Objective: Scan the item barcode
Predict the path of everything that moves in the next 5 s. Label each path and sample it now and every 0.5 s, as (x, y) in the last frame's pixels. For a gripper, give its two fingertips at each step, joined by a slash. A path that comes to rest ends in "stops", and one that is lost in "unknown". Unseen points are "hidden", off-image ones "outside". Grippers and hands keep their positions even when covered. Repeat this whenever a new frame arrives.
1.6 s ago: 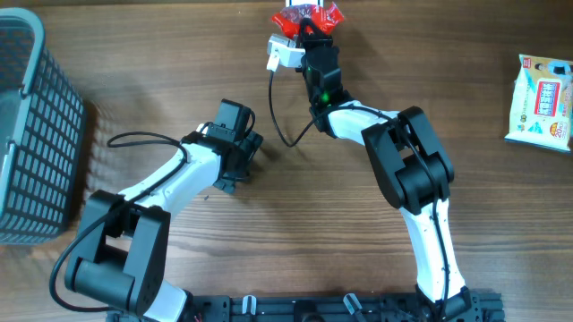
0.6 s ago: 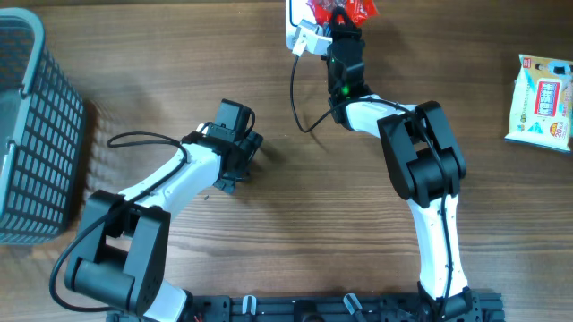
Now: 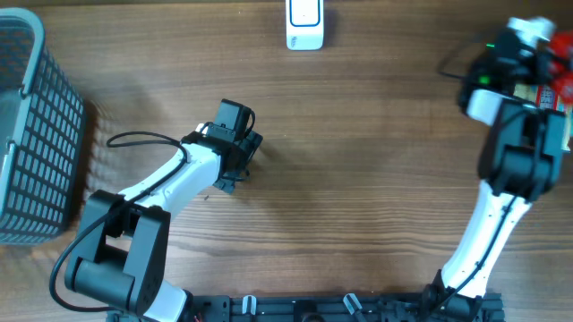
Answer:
red snack bag: (564, 65) hidden hidden hidden (570, 98) hidden hidden (570, 98) stops
robot's right gripper: outside (558, 105)/outside (532, 86)/outside (468, 76)/(511, 95) (444, 141)/(490, 155) (435, 134)/(475, 152) (447, 128)/(495, 141) (380, 171)/(424, 155) (382, 177)/(427, 158) (406, 166)/(454, 159) (409, 166)/(458, 161)

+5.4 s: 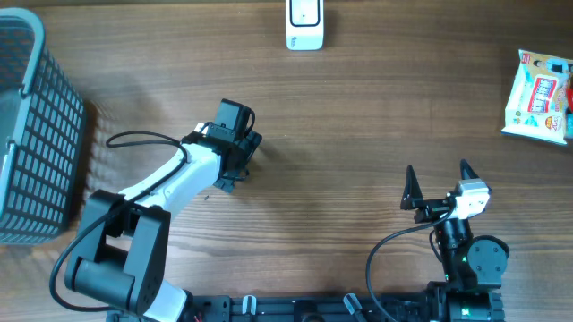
robot's left gripper: (230, 176)/(250, 142) (230, 176)/(250, 142) (229, 178)/(250, 144) (243, 167)/(277, 146) (228, 140)/(272, 138) (177, 175)/(219, 175) (166, 175)/(210, 176) (159, 168)/(205, 172) (145, 173)/(191, 170) (139, 173)/(187, 170) (136, 173)/(185, 170)

